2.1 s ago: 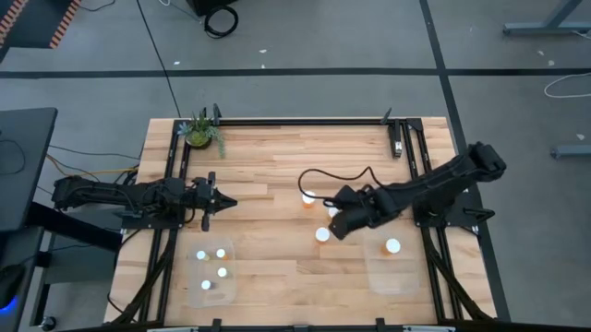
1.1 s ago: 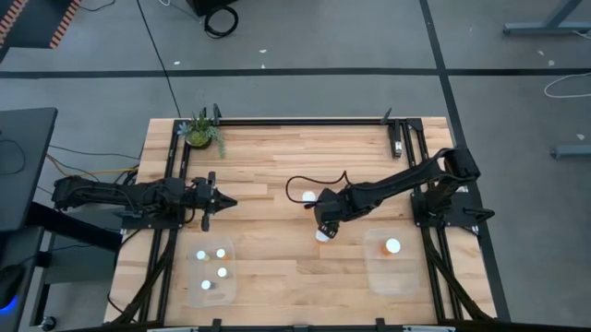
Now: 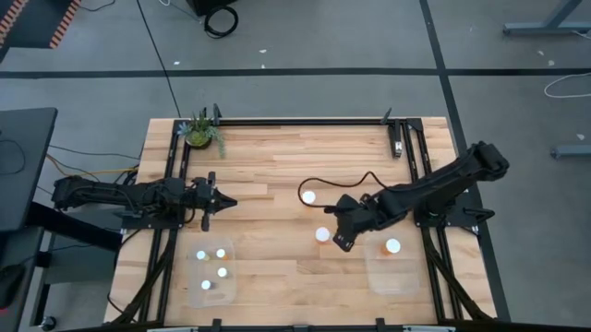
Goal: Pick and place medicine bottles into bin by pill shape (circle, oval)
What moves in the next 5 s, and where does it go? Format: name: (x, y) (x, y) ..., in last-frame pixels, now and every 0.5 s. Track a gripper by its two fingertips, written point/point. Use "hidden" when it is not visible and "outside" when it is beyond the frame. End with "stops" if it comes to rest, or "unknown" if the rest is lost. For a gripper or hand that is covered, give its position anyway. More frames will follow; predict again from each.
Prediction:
robot's right gripper: (338, 233)/(346, 222) (357, 252)/(365, 242) (372, 249)/(381, 239) (372, 252)/(381, 241) (371, 252)/(380, 241) (369, 253)/(380, 240) (348, 245)/(358, 230) (323, 248)/(331, 232) (304, 248)/(309, 230) (305, 239)/(310, 222) (312, 240)/(318, 223)

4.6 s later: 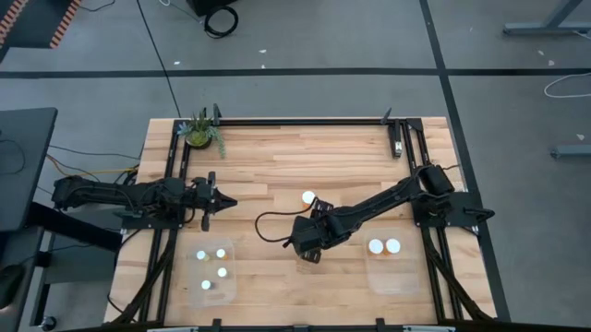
robot's right gripper: (307, 240)/(312, 223) (314, 239)/(320, 223) (316, 240)/(321, 226) (319, 240)/(323, 227) (328, 247)/(333, 235) (347, 265)/(352, 252) (361, 278)/(366, 264) (376, 279)/(384, 266) (387, 279)/(395, 266) stops

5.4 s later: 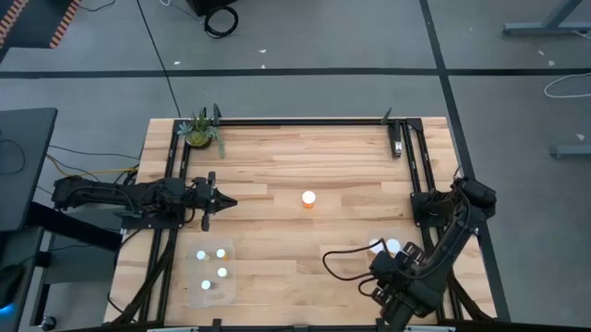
robot's right gripper: (385, 275)/(394, 264) (389, 280)/(399, 269) (393, 273)/(403, 263) (392, 276)/(403, 266) (391, 275)/(403, 263) (375, 268)/(386, 255) (339, 261)/(348, 247) (315, 236)/(323, 221) (300, 209)/(312, 191) (299, 199)/(312, 183) (303, 204)/(314, 188)

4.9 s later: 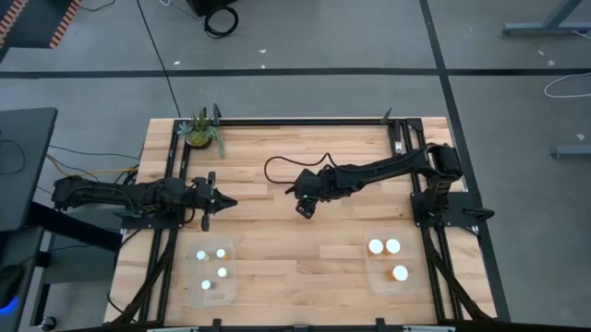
robot's right gripper: (302, 201)/(314, 185) (304, 205)/(314, 190) (305, 203)/(312, 192) (314, 216)/(319, 204) (329, 253)/(334, 240) (341, 273)/(347, 259) (364, 269)/(372, 256) (381, 268)/(390, 257) (378, 271)/(387, 260) (378, 274)/(387, 262) (375, 275)/(384, 264)

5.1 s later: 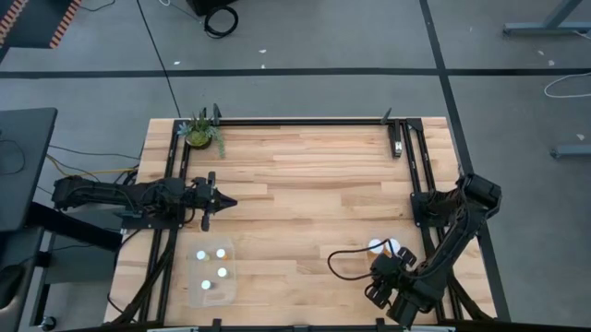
robot's right gripper: (374, 278)/(383, 266) (375, 276)/(384, 265) (374, 276)/(386, 262) (373, 272)/(384, 258) (360, 255)/(369, 238) (326, 252)/(328, 238) (311, 219)/(311, 216) (337, 190)/(337, 190) (355, 188)/(355, 188) (363, 188)/(363, 188) (366, 188)/(366, 188)

